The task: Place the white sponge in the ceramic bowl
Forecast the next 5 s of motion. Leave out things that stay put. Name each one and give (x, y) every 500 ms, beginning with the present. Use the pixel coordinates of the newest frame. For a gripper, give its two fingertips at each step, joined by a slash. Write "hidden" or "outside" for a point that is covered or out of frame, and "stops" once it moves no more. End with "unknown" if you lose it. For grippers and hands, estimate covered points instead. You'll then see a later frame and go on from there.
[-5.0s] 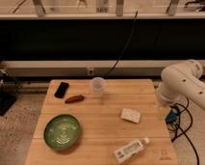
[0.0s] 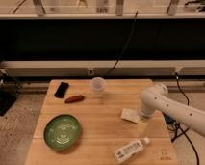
robot's right gripper: (139, 132)/(139, 113) (139, 133)/(139, 113) (138, 133)/(139, 114) (138, 134)/(139, 115) (138, 135)/(139, 116) (138, 136)/(139, 117) (139, 136)/(140, 117) (139, 137)/(140, 118) (139, 138)/(140, 119) (140, 139)/(140, 120) (141, 141)/(141, 121)

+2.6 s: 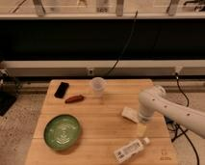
white sponge: (131, 115) (132, 115) (133, 116) (133, 116) (134, 116) (134, 116) (136, 116) (137, 117) (137, 117) (134, 117) (134, 117)
robot's right gripper: (138, 136)/(139, 117) (139, 136)/(140, 118) (139, 137)/(140, 118) (140, 138)/(140, 119) (140, 140)/(141, 121) (141, 141)/(141, 122) (142, 142)/(142, 123) (143, 143)/(143, 124) (144, 144)/(144, 124) stops

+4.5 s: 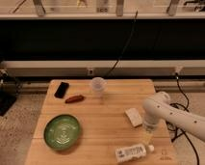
robot's right gripper: (145, 144)/(145, 125) (145, 144)/(146, 124) (145, 144)/(146, 124) (145, 144)/(146, 124) (145, 144)/(146, 124) (146, 141)/(146, 121) (141, 125)/(141, 107) (141, 127)/(141, 109) (139, 127)/(140, 109) (137, 126)/(139, 108) (136, 126)/(137, 109)

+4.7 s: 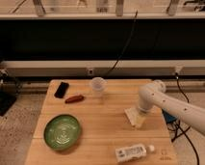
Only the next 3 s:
white sponge: (133, 117) (133, 117) (132, 117) (131, 114) (128, 111) (120, 108) (108, 109)
robot's right gripper: (137, 126)/(138, 108) (135, 125)/(136, 112) (135, 120)/(135, 118) (134, 118)/(134, 117) (131, 115)/(131, 114) (122, 112)/(122, 111) (112, 115)/(111, 114)

